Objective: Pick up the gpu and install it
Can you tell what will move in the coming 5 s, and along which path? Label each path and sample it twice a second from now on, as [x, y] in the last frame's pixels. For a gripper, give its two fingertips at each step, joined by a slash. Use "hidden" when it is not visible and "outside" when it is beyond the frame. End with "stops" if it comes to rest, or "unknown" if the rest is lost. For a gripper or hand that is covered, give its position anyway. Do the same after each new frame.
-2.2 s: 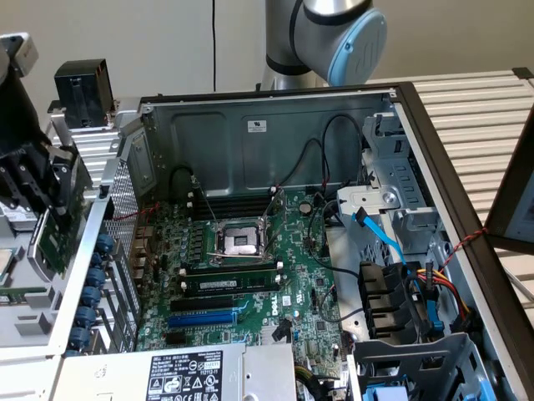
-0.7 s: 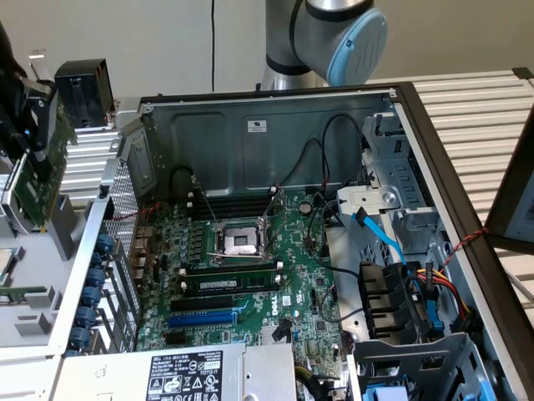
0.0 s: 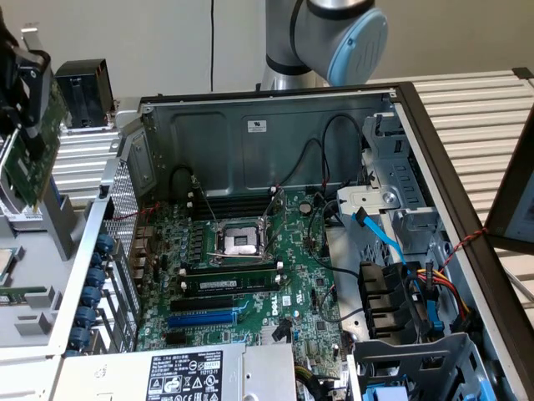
green graphics card with black fan: [32, 145] [29, 133] [28, 121] [30, 111] [32, 102] [35, 92] [44, 82] [60, 77] [79, 75] [98, 74] [116, 74]
black two-finger gripper: [22, 157]/[37, 156] [19, 145]/[34, 144] [18, 133]/[33, 132] [21, 122]/[36, 121] [24, 111]/[40, 110] [27, 100]/[43, 99] [38, 89]/[53, 88] [53, 82]/[69, 82] [73, 81]/[89, 80] [91, 80]/[108, 79] [109, 79]/[127, 79]

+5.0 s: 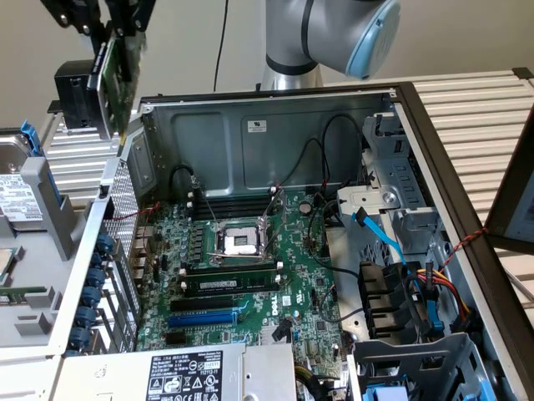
green graphics card with black fan: [116, 74] [140, 74] [164, 74] [187, 74] [210, 74] [224, 75] [234, 75] stops
black two-finger gripper: [109, 79]/[127, 79] [133, 79]/[151, 79] [156, 79]/[175, 79] [178, 79]/[198, 79] [200, 79]/[220, 79] [214, 79]/[234, 79] [224, 79]/[244, 79] stops

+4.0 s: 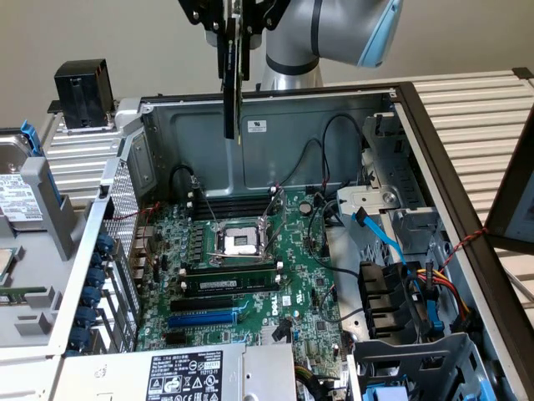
green graphics card with black fan: [234, 75] [233, 75] [233, 76] [232, 76] [232, 76] [231, 77] [229, 78] [228, 79] [226, 80] stops
black two-finger gripper: [224, 79]/[244, 79] [223, 80]/[243, 80] [223, 82]/[243, 80] [223, 84]/[243, 81] [223, 86]/[243, 81] [222, 89]/[242, 83] [220, 91]/[240, 84] [219, 94]/[238, 85] [218, 95]/[237, 86] stops

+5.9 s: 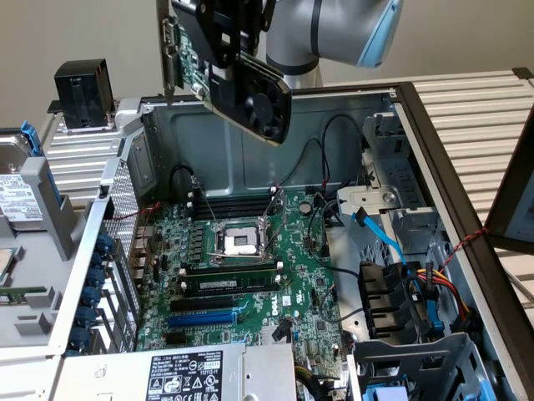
green graphics card with black fan: [223, 85] [223, 87] [223, 90] [223, 93] [223, 96] [223, 99] [223, 102] [223, 106] [223, 111] [223, 116] [222, 121]
black two-finger gripper: [221, 104]/[234, 91] [224, 107]/[236, 95] [226, 111]/[236, 98] [229, 115]/[237, 102] [231, 119]/[238, 106] [234, 123]/[239, 110] [236, 127]/[239, 114] [238, 130]/[239, 118] [240, 135]/[240, 122] [241, 138]/[240, 126] [240, 142]/[240, 130]

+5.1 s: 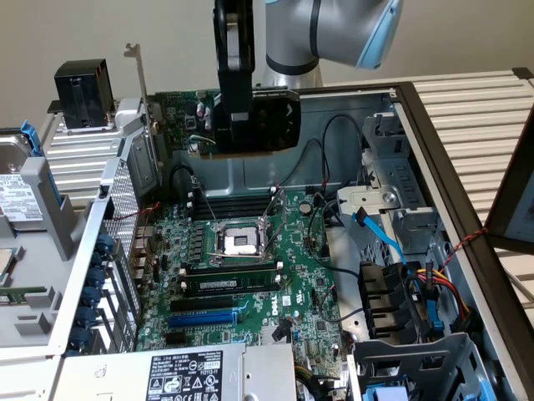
green graphics card with black fan: [222, 122] [219, 129] [218, 137] [219, 146] [219, 155] [218, 166] [215, 177] [213, 191] [210, 204] [208, 214] [206, 220]
black two-finger gripper: [240, 143]/[239, 130] [238, 149]/[237, 136] [236, 155]/[235, 143] [237, 165]/[236, 153] [237, 174]/[236, 162] [235, 184]/[235, 172] [233, 195]/[232, 183] [229, 208]/[228, 197] [226, 222]/[225, 211] [223, 231]/[222, 220] [221, 237]/[220, 226]

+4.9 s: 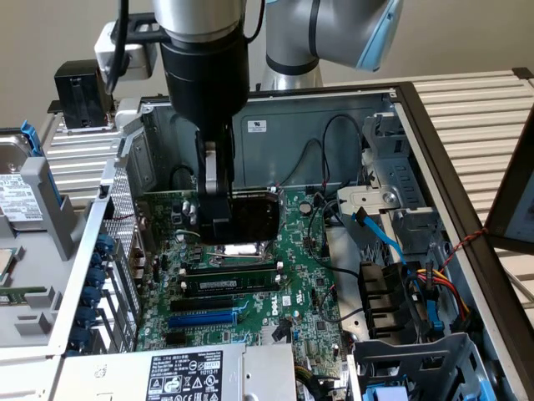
green graphics card with black fan: [206, 219] [204, 225] [202, 230] [201, 234] [199, 238] [198, 242] [196, 246] [195, 252] [194, 257] [193, 262] [192, 266]
black two-finger gripper: [221, 236]/[220, 225] [219, 241]/[218, 230] [216, 246]/[215, 235] [213, 250]/[212, 239] [209, 254]/[208, 243] [205, 258]/[205, 247] [202, 262]/[202, 252] [201, 267]/[201, 257] [200, 273]/[200, 263] [199, 278]/[199, 268] [199, 282]/[199, 272]

